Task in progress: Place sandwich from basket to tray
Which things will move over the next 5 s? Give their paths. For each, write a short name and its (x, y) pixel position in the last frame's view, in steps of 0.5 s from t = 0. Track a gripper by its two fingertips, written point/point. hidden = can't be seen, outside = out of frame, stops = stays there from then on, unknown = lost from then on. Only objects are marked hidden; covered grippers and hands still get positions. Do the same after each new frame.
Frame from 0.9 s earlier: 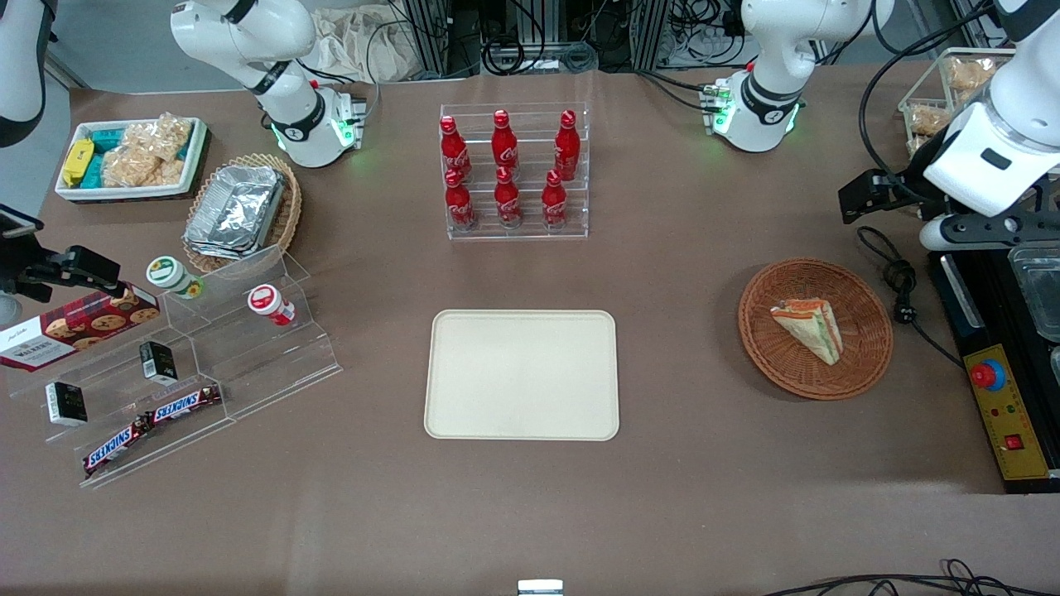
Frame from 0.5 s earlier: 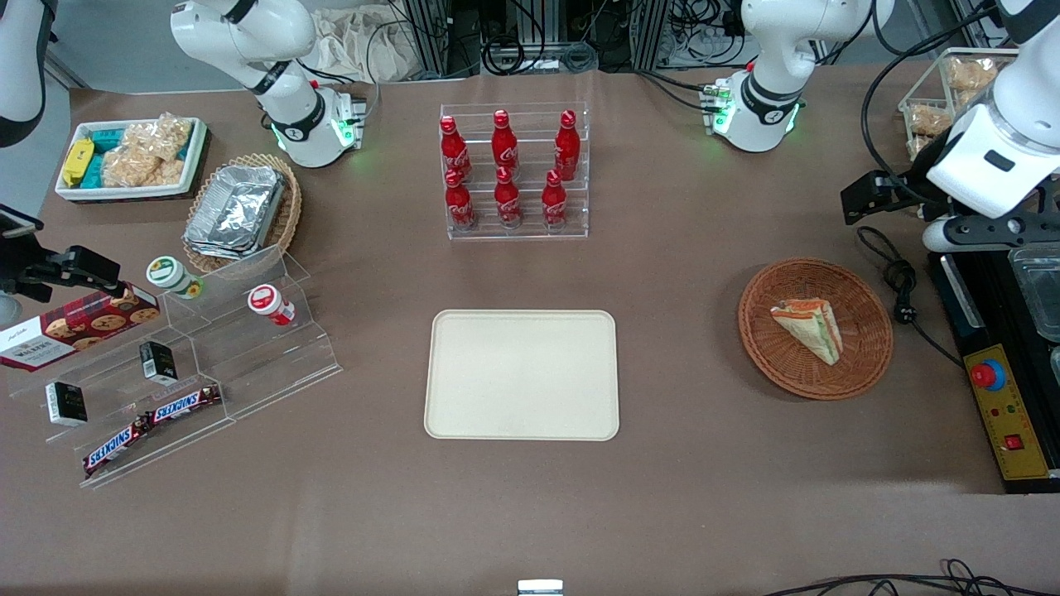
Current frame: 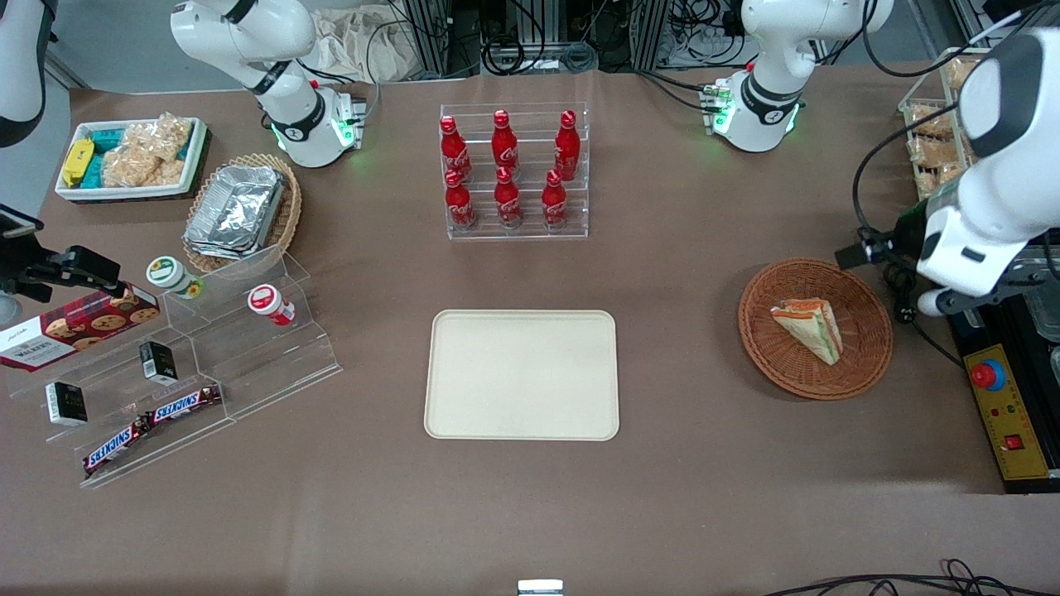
triangular sandwich: (810, 328) (810, 328) (810, 328) (814, 325) (797, 324) (714, 327) (635, 331) (604, 351) (593, 361) stops
gripper: (843, 274)/(898, 256) (803, 318)/(840, 293) (798, 340)/(828, 311) (804, 338)/(821, 321) (823, 321)/(832, 315) (743, 310)/(753, 307) (620, 313)/(630, 312) (595, 335)/(604, 335) (581, 351)/(602, 353) (585, 367)/(631, 361) (644, 344)/(696, 333)

